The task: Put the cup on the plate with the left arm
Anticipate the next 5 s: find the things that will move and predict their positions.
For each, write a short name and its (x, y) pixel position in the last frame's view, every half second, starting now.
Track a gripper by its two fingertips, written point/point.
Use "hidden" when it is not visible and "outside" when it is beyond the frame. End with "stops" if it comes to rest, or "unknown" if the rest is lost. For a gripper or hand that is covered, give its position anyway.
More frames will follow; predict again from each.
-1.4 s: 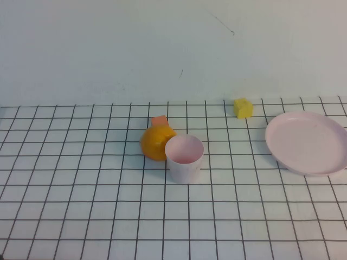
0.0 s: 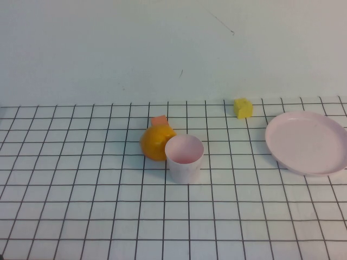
pink cup: (184, 159) (184, 159) (184, 159) (184, 159) (184, 159) (184, 159) (182, 160) (226, 139) (288, 115) (299, 132) (292, 136)
black robot gripper: outside outside outside outside outside (172, 143)/(186, 126) (169, 153)/(186, 137) (210, 137)/(230, 127) (270, 115)/(290, 112) (282, 132)/(301, 132) (280, 138)/(297, 138)

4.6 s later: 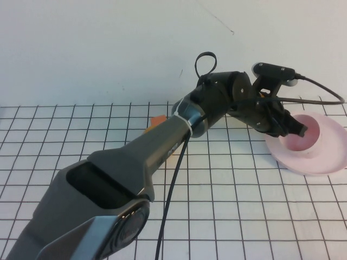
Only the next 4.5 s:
pink cup: (301, 135) (290, 136) (304, 143) (312, 147) stops
black robot gripper: (284, 135)/(303, 135) (279, 139)/(295, 138) (291, 131)/(307, 128) (291, 129)/(310, 127) (257, 61)/(275, 52) outside outside outside outside outside

